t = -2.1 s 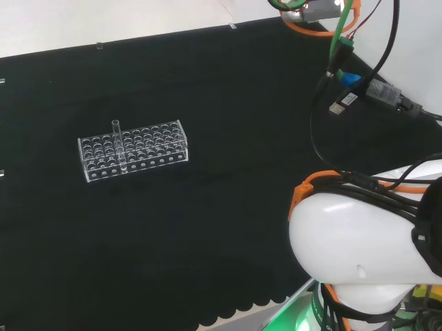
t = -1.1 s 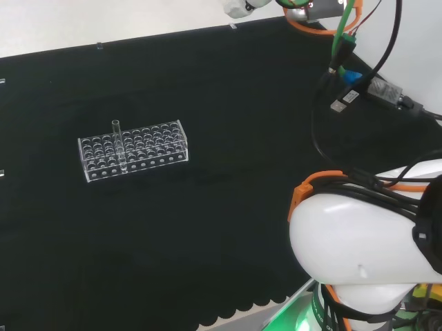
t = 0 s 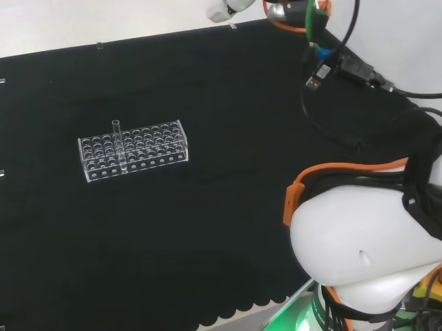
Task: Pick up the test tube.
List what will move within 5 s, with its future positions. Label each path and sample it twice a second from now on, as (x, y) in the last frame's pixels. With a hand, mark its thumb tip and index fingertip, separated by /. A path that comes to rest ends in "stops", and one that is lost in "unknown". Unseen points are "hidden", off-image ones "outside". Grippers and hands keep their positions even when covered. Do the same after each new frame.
white robot hand: (211, 15)/(214, 0) (200, 11)/(204, 0) (187, 11)/(191, 0) (169, 12)/(173, 0) (154, 19)/(159, 0) (146, 33)/(150, 6) (140, 50)/(142, 23) (135, 69)/(137, 44) (131, 82)/(133, 56) (126, 98)/(128, 71) (122, 113)/(122, 86)

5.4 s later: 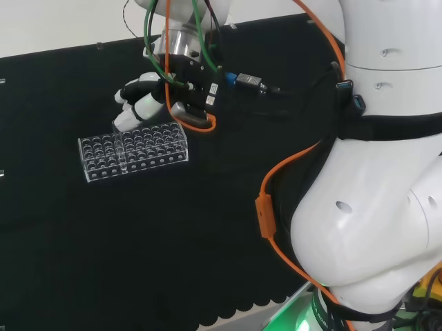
clear test tube: (119, 146) (119, 146) (119, 146) (119, 146) (119, 146) (119, 146) (119, 145) (118, 144) (118, 141) (118, 136) (117, 131)
white robot hand: (118, 126)/(118, 98) (117, 132)/(116, 104) (117, 136)/(114, 107) (115, 141)/(111, 111) (112, 142)/(107, 114) (115, 143)/(109, 118) (113, 133)/(109, 118) (112, 129)/(108, 117) (113, 127)/(110, 114) (114, 123)/(110, 109) (114, 119)/(110, 105)

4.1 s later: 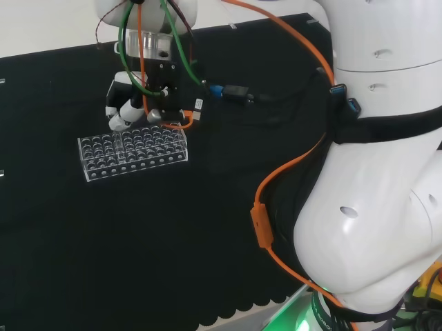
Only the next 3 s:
clear test tube: (118, 140) (118, 135) (117, 130) (115, 126) (115, 119) (119, 107) (121, 93)
white robot hand: (113, 126)/(110, 113) (114, 122)/(110, 109) (113, 117)/(109, 104) (108, 112)/(104, 98) (110, 106)/(106, 92) (114, 95)/(109, 81) (116, 79)/(111, 66)

